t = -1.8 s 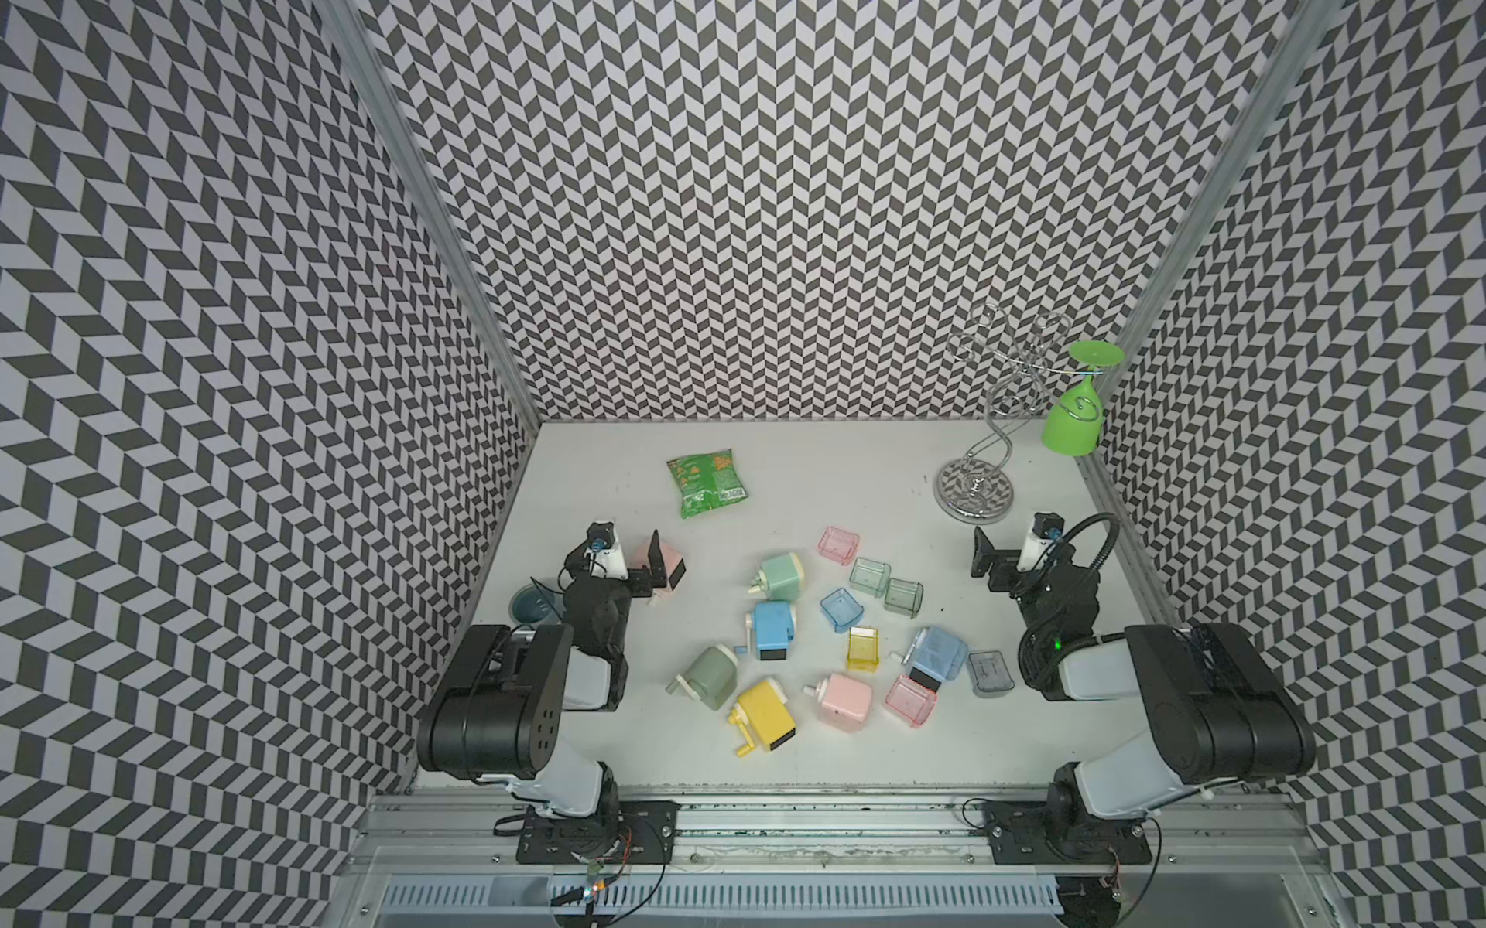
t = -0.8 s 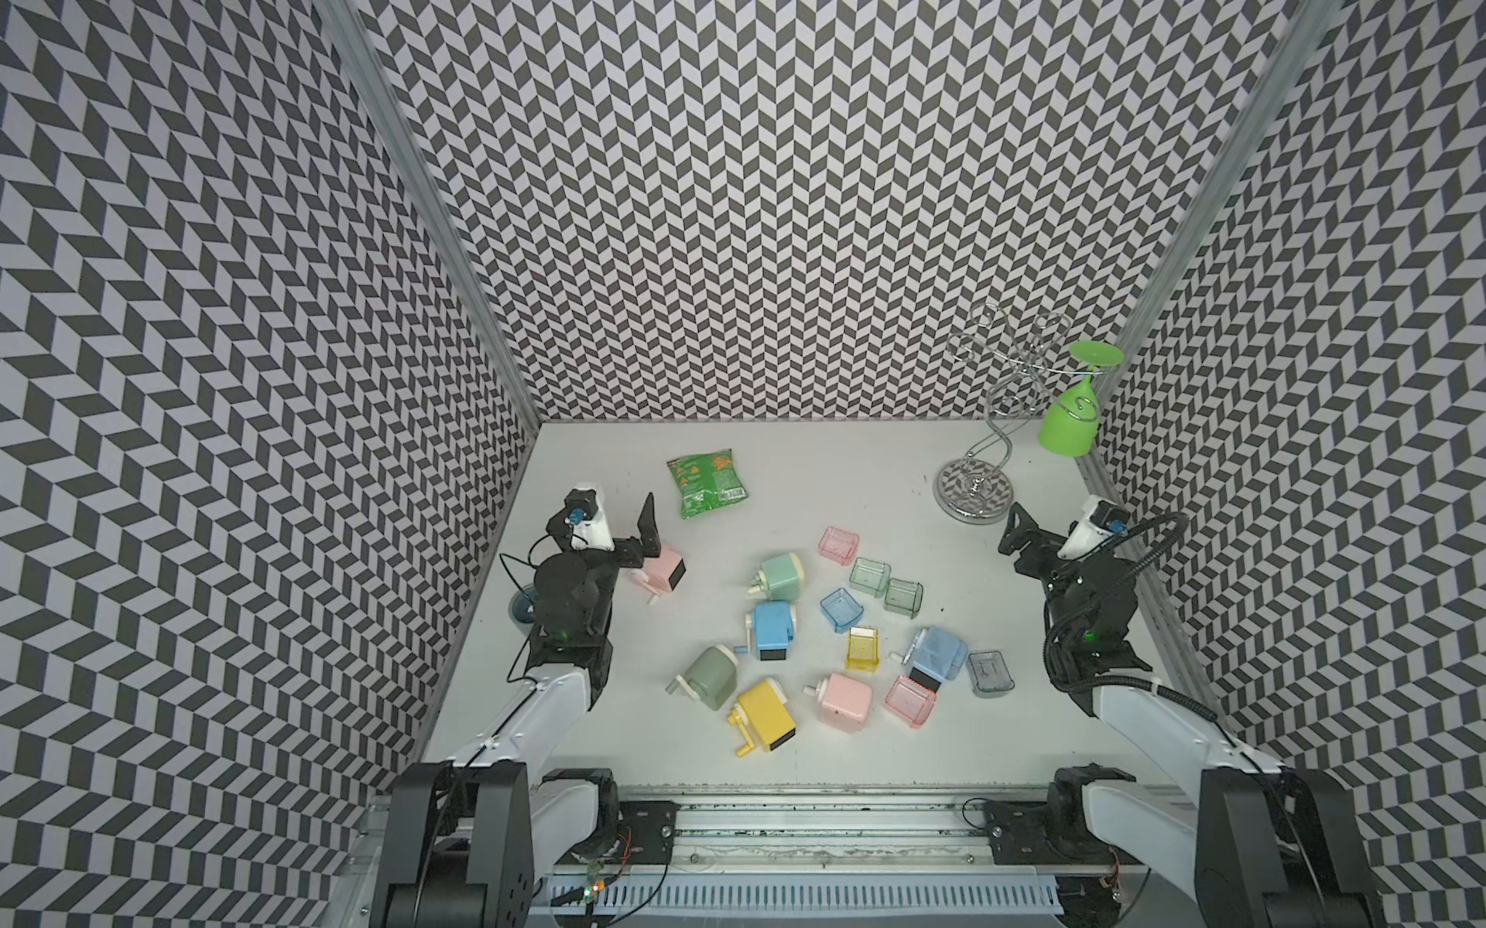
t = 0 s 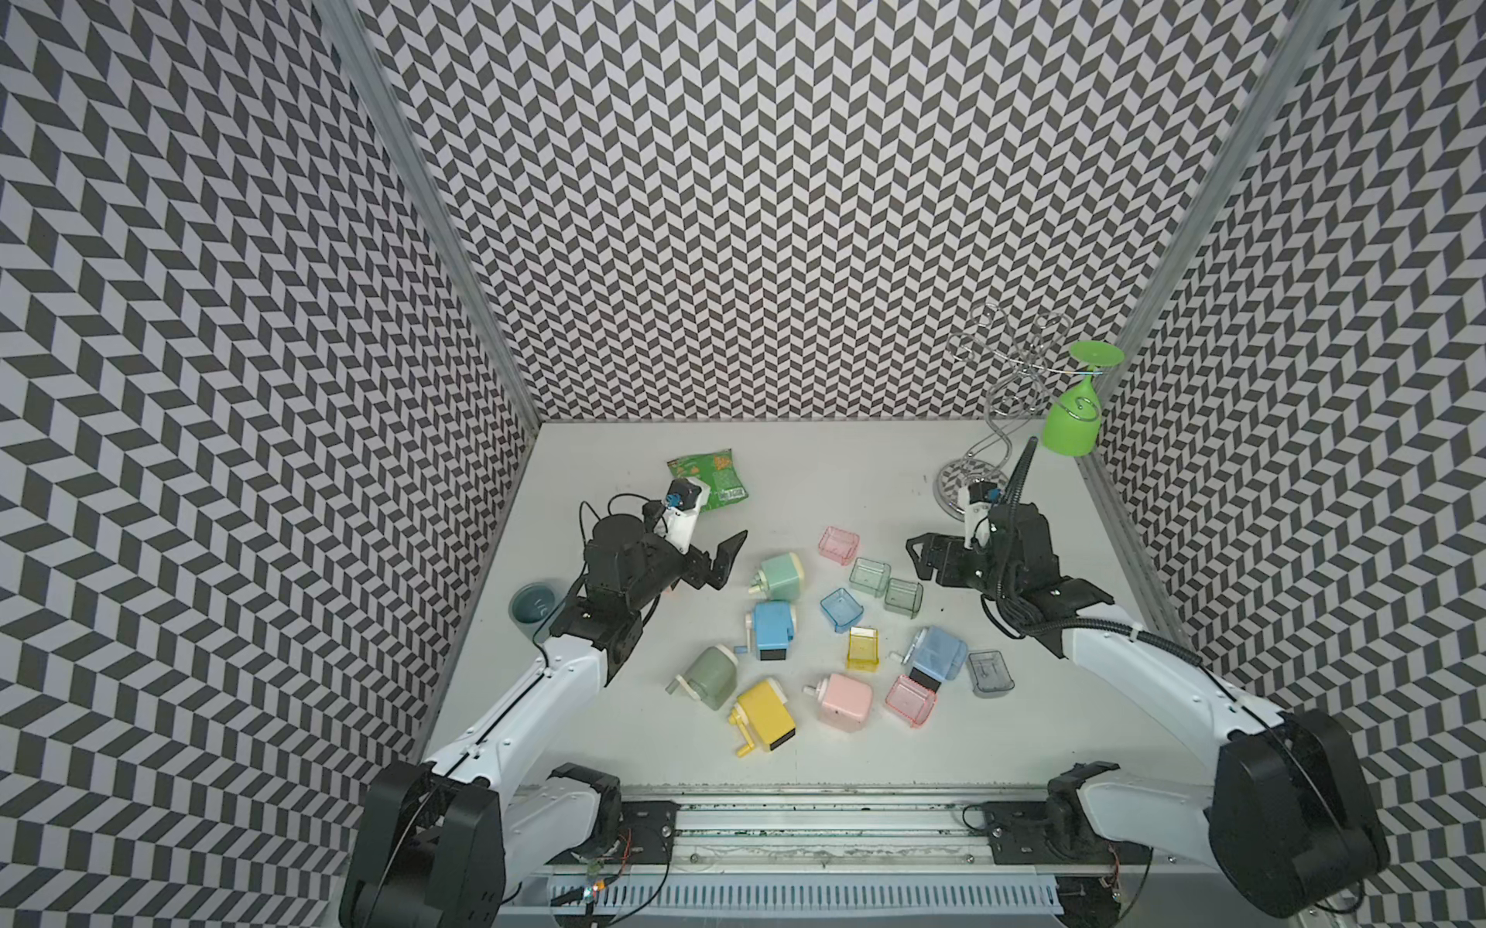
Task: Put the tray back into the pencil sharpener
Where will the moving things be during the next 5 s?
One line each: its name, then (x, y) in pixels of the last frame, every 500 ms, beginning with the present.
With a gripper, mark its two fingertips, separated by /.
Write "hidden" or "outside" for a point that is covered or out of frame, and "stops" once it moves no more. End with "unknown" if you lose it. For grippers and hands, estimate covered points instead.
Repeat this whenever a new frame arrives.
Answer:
left gripper: (748, 531)/(687, 508) (732, 522)/(670, 507) (715, 513)/(653, 506) (707, 503)/(645, 501) (708, 491)/(647, 492) (704, 490)/(646, 495) (700, 488)/(644, 498) (695, 491)/(640, 504) (690, 496)/(634, 514) (681, 503)/(628, 523) (666, 507)/(619, 530)
right gripper: (908, 543)/(950, 534) (882, 535)/(914, 534) (856, 527)/(878, 534) (840, 527)/(856, 539) (839, 535)/(854, 549) (841, 531)/(852, 543) (844, 526)/(851, 538) (843, 526)/(848, 537) (840, 528)/(844, 538) (835, 522)/(839, 531) (829, 512)/(834, 522)

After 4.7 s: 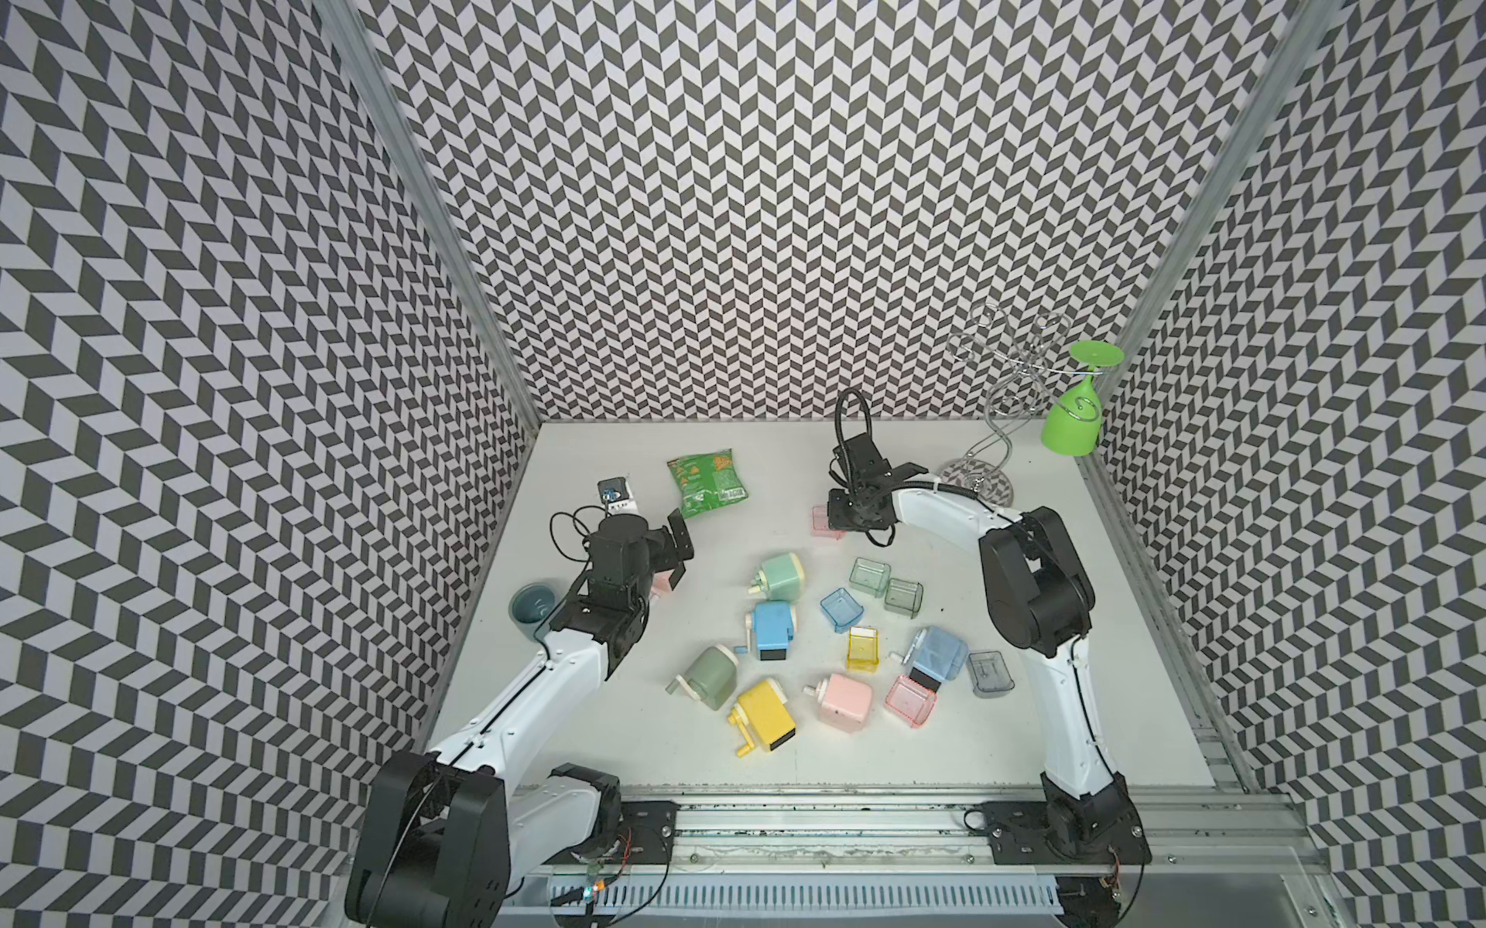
pink pencil sharpener: (662, 566) (662, 566) (662, 566) (662, 566) (662, 566) (657, 564) (653, 566) (657, 561) (694, 522) (729, 498) (750, 495)
left gripper: (676, 508)/(625, 529) (659, 506)/(615, 531) (648, 525)/(606, 541) (636, 545)/(597, 550) (646, 564)/(604, 561) (632, 564)/(590, 559) (626, 556)/(590, 540) (624, 539)/(592, 518) (633, 483)/(604, 484) (671, 454)/(637, 458) (733, 467)/(696, 452)
right gripper: (831, 517)/(836, 527) (827, 508)/(833, 520) (764, 541)/(780, 534) (701, 573)/(727, 548) (669, 587)/(687, 550) (659, 580)/(680, 552) (657, 583)/(676, 555) (662, 578)/(681, 549) (697, 543)/(718, 509) (732, 523)/(755, 485) (754, 523)/(778, 483)

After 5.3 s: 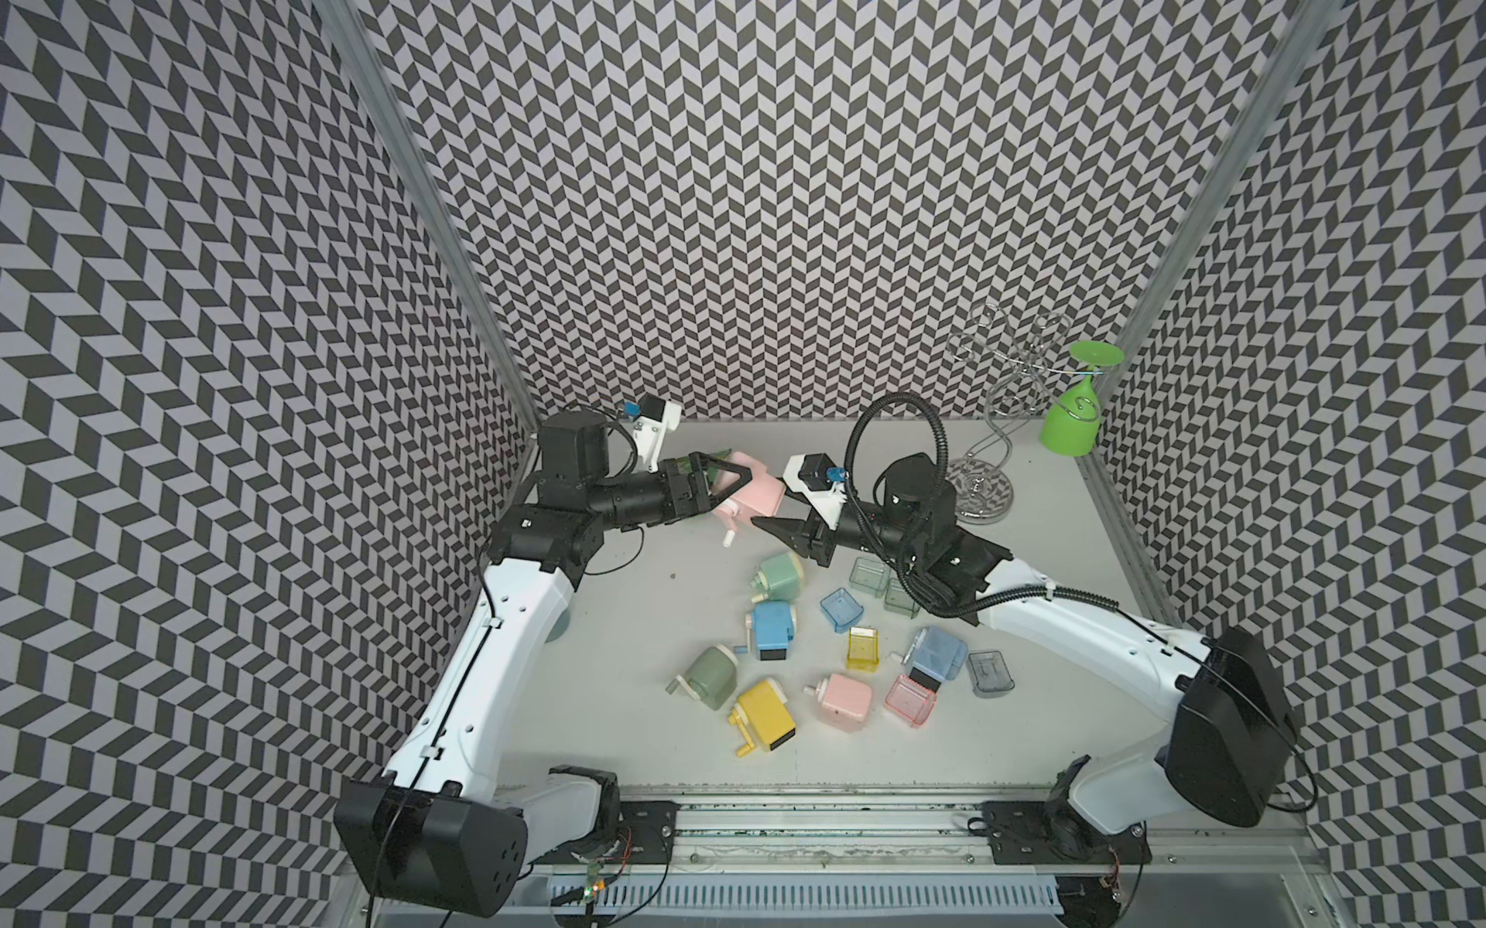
pink pencil sharpener: (750, 492) (748, 492) (745, 490) (737, 482) (753, 492) (771, 503) (785, 510) stops
left gripper: (752, 478)/(727, 459) (755, 485)/(734, 466) (755, 483)/(734, 466) (754, 493)/(724, 470) (767, 509)/(747, 479) (780, 522)/(776, 487) (792, 527)/(787, 492) stops
right gripper: (752, 522)/(778, 480) (750, 522)/(776, 480) (745, 531)/(773, 471) (827, 517)/(827, 482) (840, 514)/(837, 494) (833, 513)/(838, 503) (833, 513)/(836, 503) (829, 517)/(831, 508) stops

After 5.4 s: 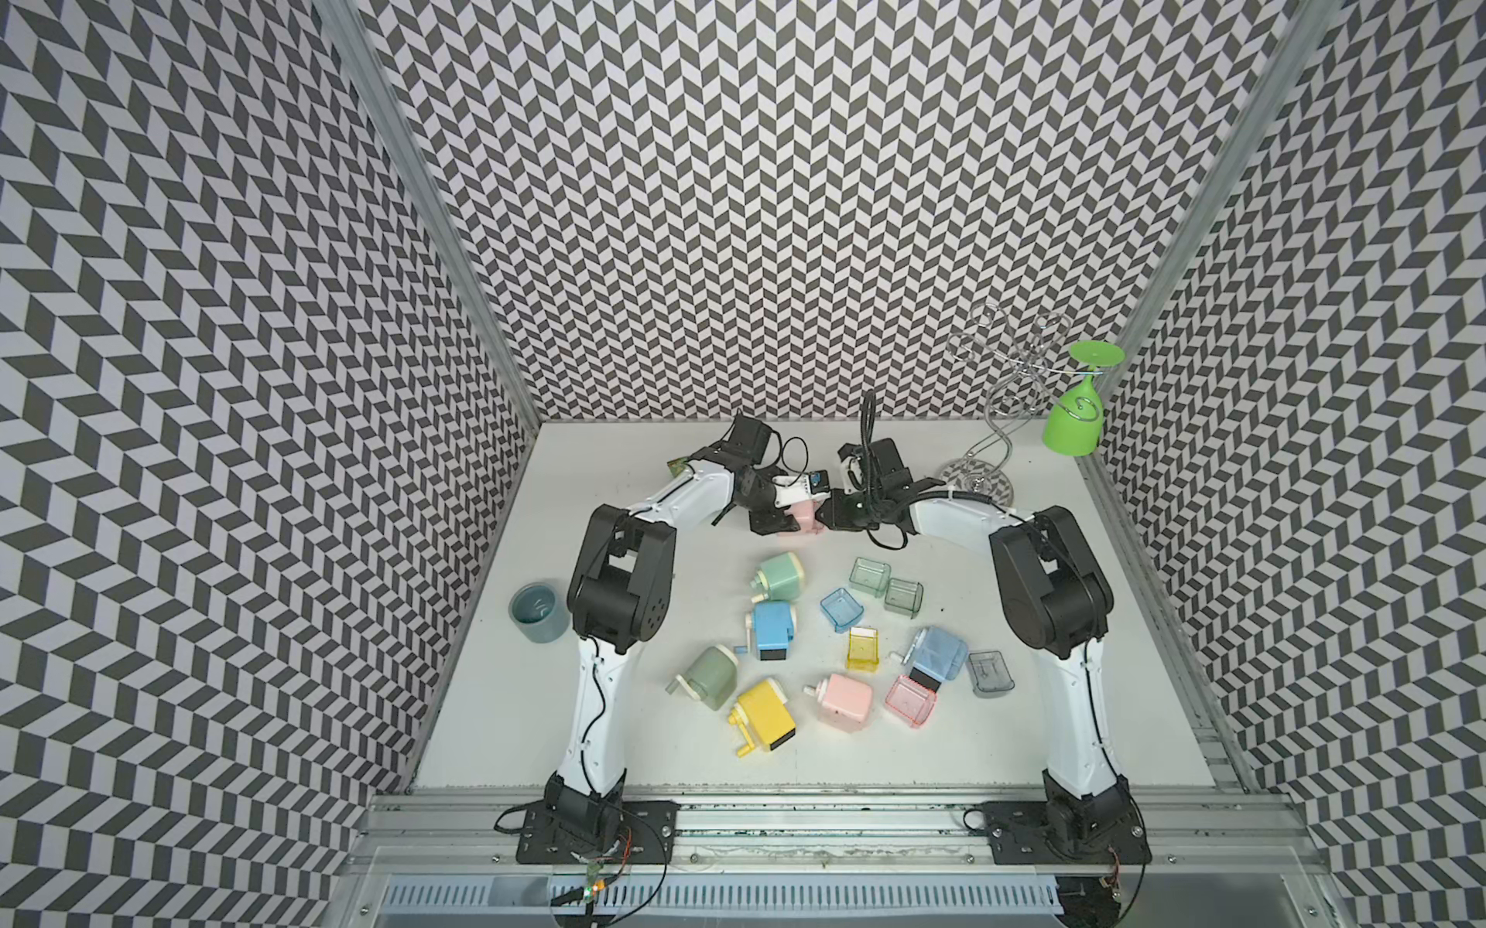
clear pink tray: (808, 517) (808, 517) (807, 517) (801, 514) (799, 510) hidden hidden hidden hidden (678, 543) hidden
pink pencil sharpener: (794, 513) (794, 513) (793, 512) (789, 509) (775, 496) (728, 516) (691, 553) (680, 554) stops
left gripper: (799, 527)/(796, 494) (799, 527)/(796, 494) (798, 526)/(795, 494) (797, 524)/(791, 491) (788, 511)/(770, 480) (743, 525)/(714, 508) (709, 558)/(674, 553) (701, 556)/(660, 554) (696, 527)/(650, 528) (679, 457)/(636, 462) (707, 480)/(657, 473)
right gripper: (815, 517)/(820, 510) (835, 505)/(840, 498) (821, 513)/(825, 506) (822, 509)/(827, 502) (855, 496)/(860, 489) (874, 506)/(879, 498) (881, 508)/(885, 500) (884, 508)/(889, 499) (880, 519)/(881, 508) (871, 565)/(861, 545) (875, 572)/(871, 557)

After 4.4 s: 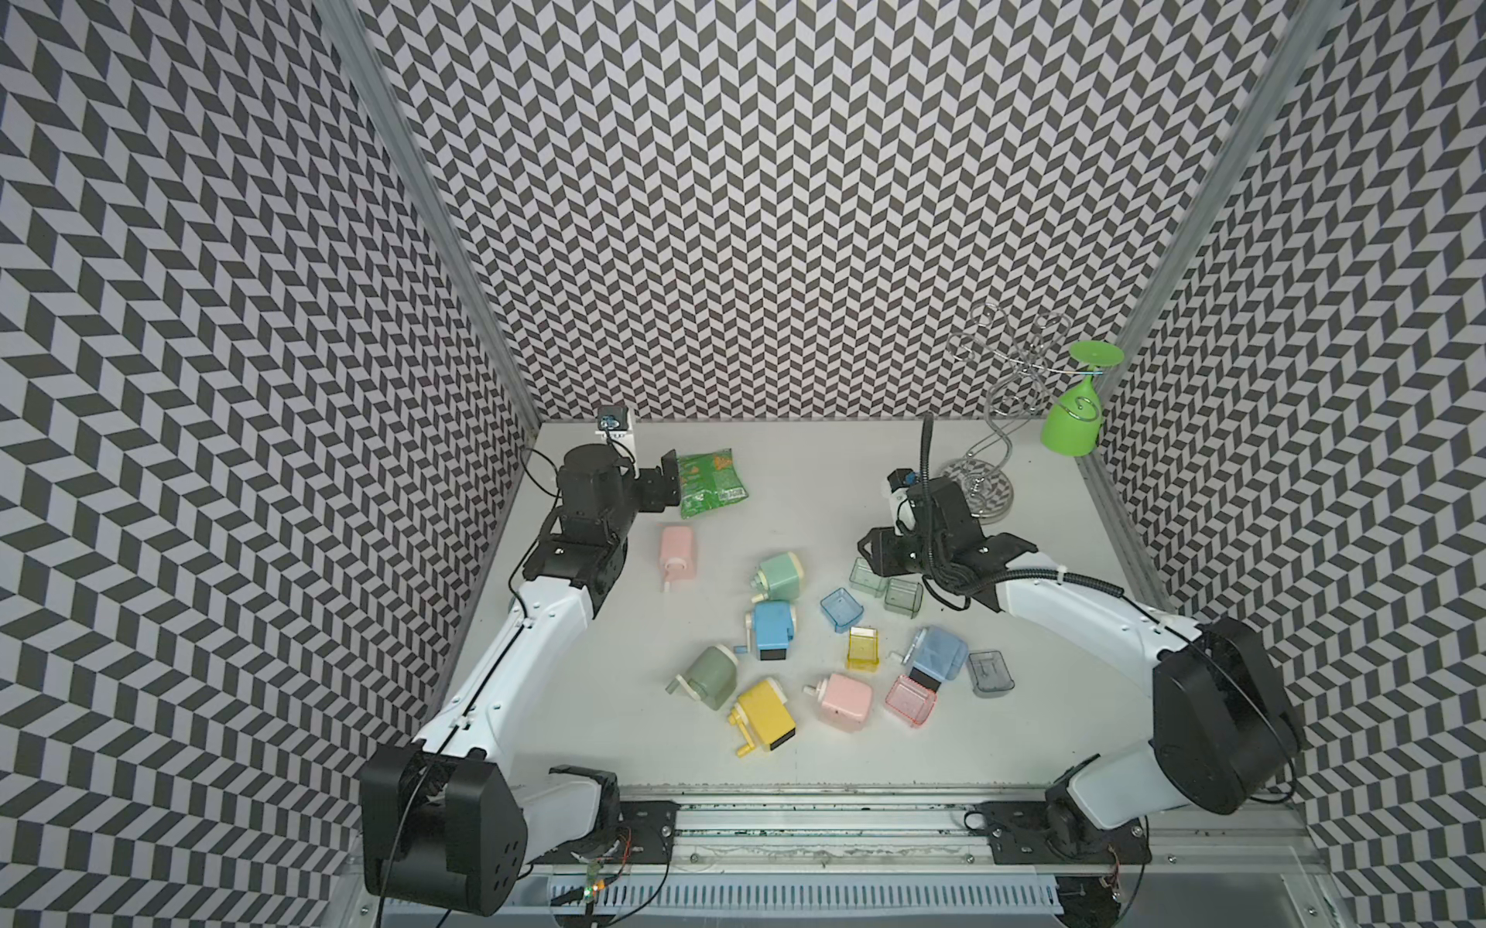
clear green tray: (868, 575) (868, 575) (867, 573) (864, 569) (860, 564) (853, 553) (846, 543) stops
left gripper: (673, 452)/(632, 459) (702, 476)/(653, 471) (716, 486)/(665, 477) (721, 488)/(671, 479) (730, 492)/(682, 483) (755, 502)/(711, 494) (781, 513)/(740, 506) (793, 536)/(758, 523) (795, 567)/(767, 544) (789, 584)/(770, 555) (779, 587)/(767, 555)

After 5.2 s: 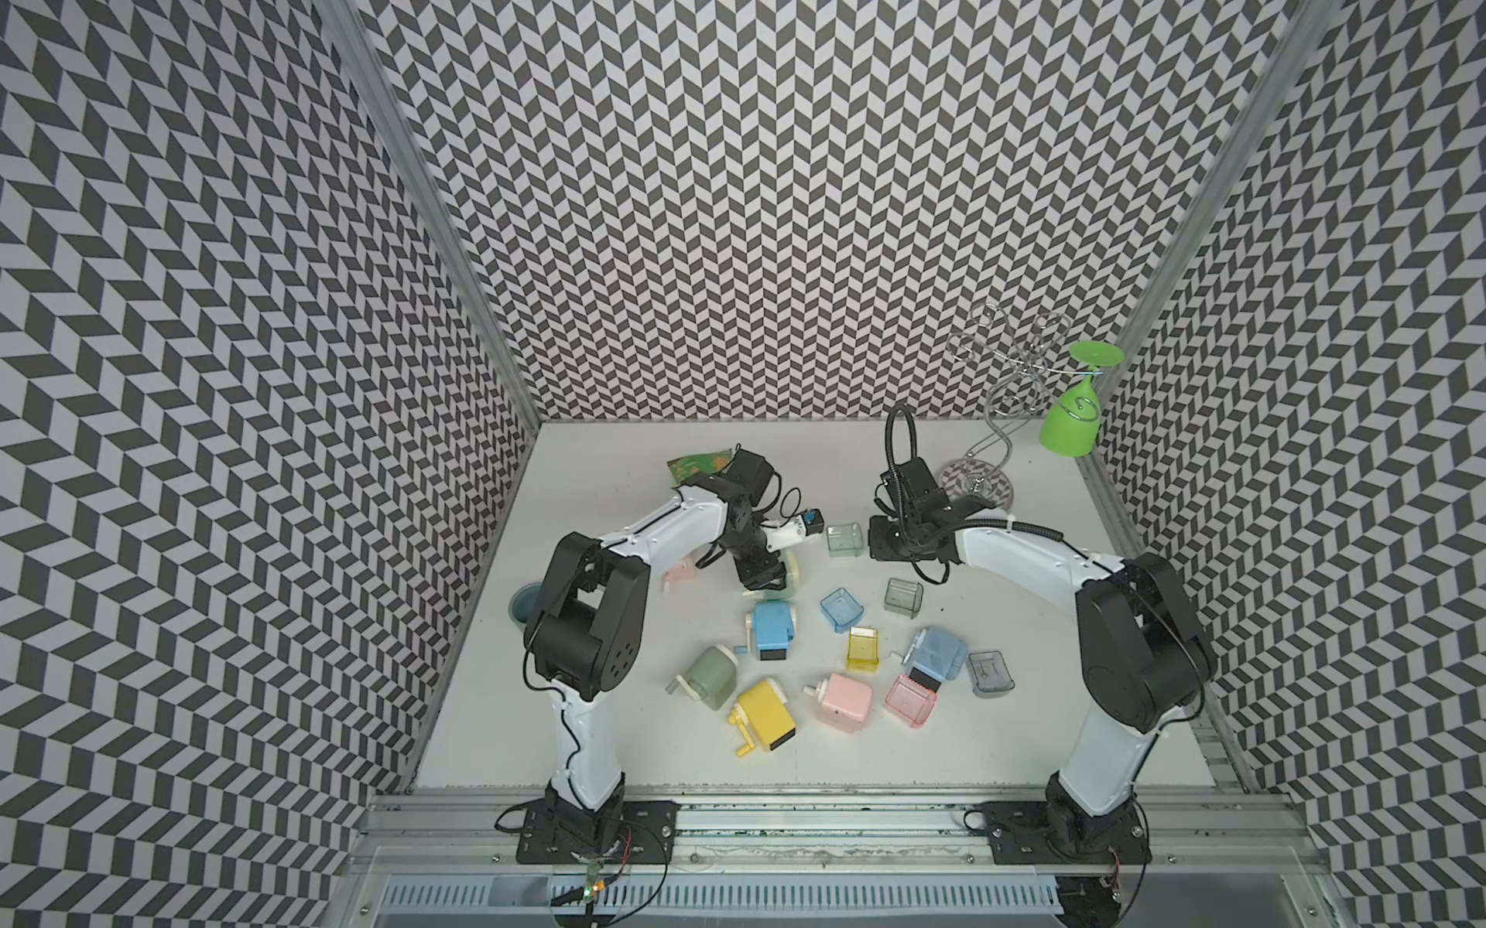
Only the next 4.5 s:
clear green tray: (845, 538) (845, 538) (834, 540) (824, 542) (814, 543) (810, 543) (805, 543) (800, 542) stops
mint green pencil sharpener: (771, 573) (769, 550) (773, 547) stops
left gripper: (776, 587)/(766, 554) (771, 566)/(769, 531) (775, 563)/(773, 528) stops
right gripper: (873, 557)/(871, 538) (868, 536)/(866, 520) (853, 539)/(852, 525) (837, 543)/(838, 531) (825, 545)/(828, 536) (831, 542)/(834, 534) (836, 539)/(840, 532) (828, 541)/(832, 534) (810, 545)/(813, 538) (806, 548)/(810, 541)

